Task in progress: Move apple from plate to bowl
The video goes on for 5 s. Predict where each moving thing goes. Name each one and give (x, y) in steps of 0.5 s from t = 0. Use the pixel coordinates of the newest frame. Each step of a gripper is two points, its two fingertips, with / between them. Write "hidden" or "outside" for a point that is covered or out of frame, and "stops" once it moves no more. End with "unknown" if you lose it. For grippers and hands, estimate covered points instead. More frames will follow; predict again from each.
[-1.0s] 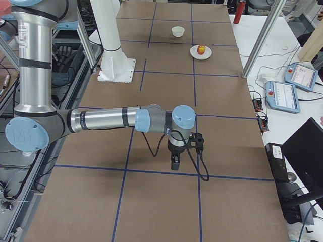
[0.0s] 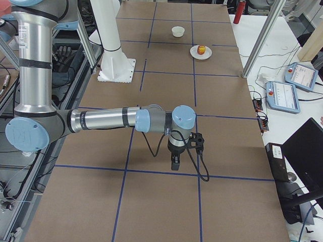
robot's left gripper: outside/(184, 2) (189, 13)/(189, 18) (196, 28)/(197, 33) (204, 41)/(206, 47) (203, 47)/(205, 52) (202, 47)/(204, 53) (202, 46)/(204, 52) (201, 46)/(203, 52) (199, 49)/(201, 54) (197, 51)/(198, 56) (197, 51)/(198, 56)

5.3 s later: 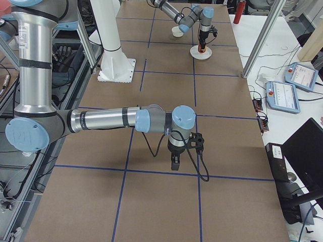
red-yellow apple: (202, 49) (193, 33) (185, 25) (180, 24) (179, 28) stops
robot's left gripper: (198, 47)/(199, 51) (191, 33)/(192, 37) (181, 24)/(181, 29) (176, 26)/(176, 30) (175, 30)/(175, 34) (176, 31)/(176, 35) (177, 28)/(176, 33) (184, 13)/(183, 19) outside/(186, 5) outside/(176, 2) outside/(172, 2)

